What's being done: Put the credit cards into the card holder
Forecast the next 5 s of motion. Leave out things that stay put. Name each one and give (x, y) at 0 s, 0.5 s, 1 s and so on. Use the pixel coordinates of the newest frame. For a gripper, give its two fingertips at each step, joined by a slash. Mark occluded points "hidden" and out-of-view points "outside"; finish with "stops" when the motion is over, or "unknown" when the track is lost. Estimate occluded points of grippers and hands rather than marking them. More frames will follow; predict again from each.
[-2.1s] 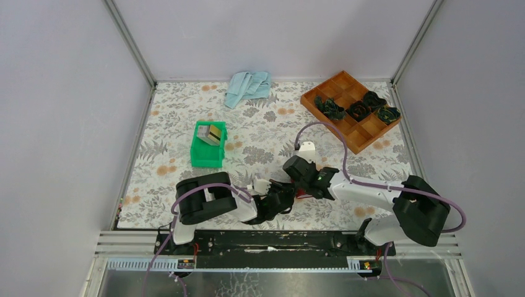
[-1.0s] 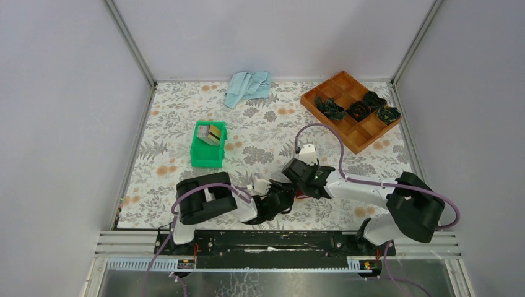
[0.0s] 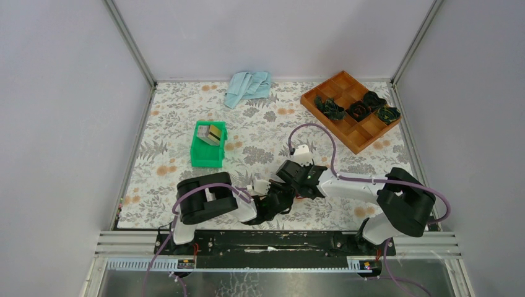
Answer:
robot's right gripper: (306, 179)/(312, 178) (308, 178)/(310, 177) (308, 177)/(309, 177) (306, 178)/(307, 178) (305, 179)/(305, 178) (304, 179)/(304, 179) (303, 179)/(303, 179) (302, 179)/(303, 179) (300, 179)/(303, 178) (292, 173)/(297, 171) (301, 175)/(309, 173)

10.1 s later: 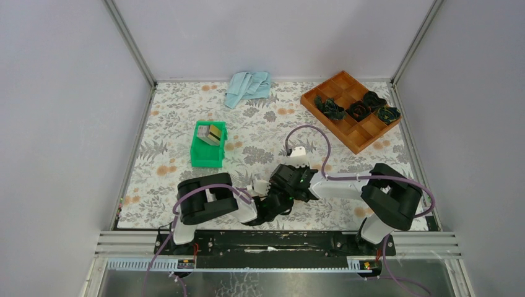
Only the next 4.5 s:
red card holder: hidden hidden (293, 186) (291, 187) (288, 192) (286, 191) stops
robot's left gripper: (297, 185)/(297, 185) (297, 186)/(297, 186) (297, 186)/(297, 186) (297, 186)/(297, 186) (290, 193)/(294, 187) (282, 194)/(291, 181) (274, 182)/(291, 175) (269, 174)/(290, 173) (245, 180)/(267, 179) (236, 178)/(259, 176)
robot's right gripper: (304, 177)/(304, 177) (305, 178)/(305, 178) (306, 180)/(306, 180) (304, 179)/(305, 179) (294, 178)/(303, 179) (297, 173)/(307, 173) (303, 170)/(313, 169) (299, 166)/(315, 165) (298, 167)/(322, 166) (306, 167)/(330, 167)

